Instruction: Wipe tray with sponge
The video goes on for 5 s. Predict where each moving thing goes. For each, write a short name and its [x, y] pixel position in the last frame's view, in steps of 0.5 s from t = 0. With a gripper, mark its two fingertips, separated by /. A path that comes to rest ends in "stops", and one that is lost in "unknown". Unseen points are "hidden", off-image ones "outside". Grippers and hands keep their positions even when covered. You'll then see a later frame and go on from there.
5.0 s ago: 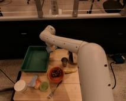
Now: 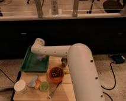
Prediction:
blue sponge: [40, 58] [40, 58] [39, 59] [38, 59] [37, 60] [36, 61] [36, 61] [35, 61] [35, 62] [35, 62] [35, 63]
robot's right gripper: [40, 56]/[40, 55] [39, 57]/[39, 56] [38, 58]/[38, 57] [37, 58]/[36, 58] [36, 59]/[35, 59] [36, 59]/[35, 58] [35, 59]/[35, 59] [35, 59]/[35, 59] [35, 59]/[34, 59] [35, 60]/[35, 60] [35, 61]/[35, 61]

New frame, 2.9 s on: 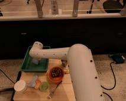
blue sponge: [36, 61] [35, 61] [35, 61] [35, 62] [35, 63] [36, 64] [37, 65] [40, 65] [38, 65] [35, 65] [35, 65]
robot's right gripper: [35, 59]/[35, 59] [35, 59]/[35, 59] [35, 59]/[34, 59] [35, 60]/[35, 60] [35, 61]/[34, 61] [36, 62]/[35, 62] [37, 63]/[36, 63] [39, 64]/[39, 64] [41, 62]/[40, 62] [34, 62]/[34, 62] [33, 65]/[32, 65]

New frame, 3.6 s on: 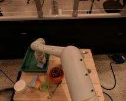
blue sponge: [40, 65] [37, 65] [35, 65] [36, 64] [39, 64] [38, 63] [35, 63] [34, 66] [40, 64] [37, 62] [35, 64]
robot's right gripper: [40, 64]/[39, 63] [40, 61]/[39, 61] [34, 62]/[33, 62] [34, 65]/[33, 65] [39, 63]/[38, 63] [38, 61]/[38, 61] [32, 63]/[32, 63] [34, 65]/[33, 65] [39, 63]/[39, 62] [36, 61]/[35, 61] [32, 64]/[31, 64]

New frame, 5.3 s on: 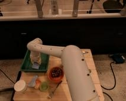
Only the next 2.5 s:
blue sponge: [36, 65] [39, 64] [40, 62] [37, 63] stops
robot's right gripper: [35, 65]/[34, 65] [41, 63]/[40, 63] [40, 61]/[39, 61] [35, 62]/[34, 62] stops

